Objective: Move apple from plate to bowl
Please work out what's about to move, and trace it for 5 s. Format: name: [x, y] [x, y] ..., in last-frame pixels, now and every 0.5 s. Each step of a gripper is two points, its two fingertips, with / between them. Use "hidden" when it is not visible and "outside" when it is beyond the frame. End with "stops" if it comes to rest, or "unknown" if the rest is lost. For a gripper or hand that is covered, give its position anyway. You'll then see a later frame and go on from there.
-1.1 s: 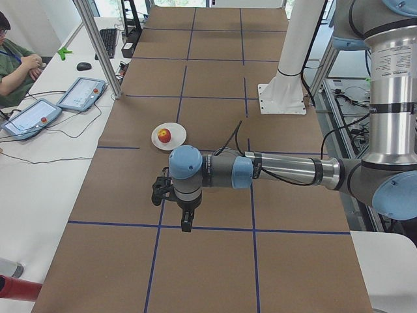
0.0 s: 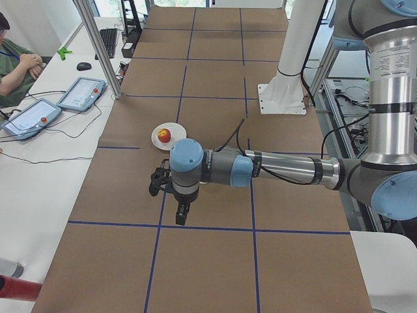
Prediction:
red and yellow apple: [164, 136] [164, 136] [164, 136] [164, 136] [164, 136] [164, 136] [162, 136] [165, 135] [175, 144] [186, 159] [194, 166]
robot gripper: [180, 225]/[182, 218] [168, 188]/[168, 183] [156, 152]/[154, 148] [151, 135]/[150, 131] [156, 138]/[156, 132] [163, 142]/[163, 135] [161, 142]/[161, 135] [163, 142]/[164, 135] [173, 151]/[175, 144] [187, 168]/[188, 160] [194, 174]/[195, 166]

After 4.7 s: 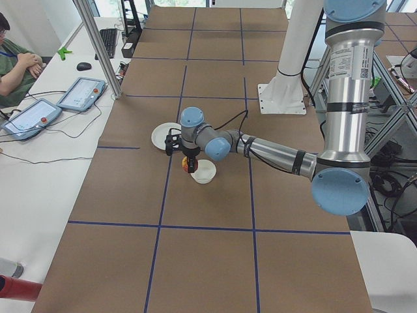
red and yellow apple: [190, 164] [196, 167] [203, 169] [208, 171] [208, 171] [208, 171] [208, 171] hidden hidden hidden hidden
robot gripper: [191, 173]/[192, 165] [196, 175]/[196, 167] [200, 177]/[201, 169] [203, 178]/[203, 170] [198, 180]/[198, 172] [190, 201]/[191, 193] [187, 219]/[189, 212] [195, 227]/[197, 220] stops

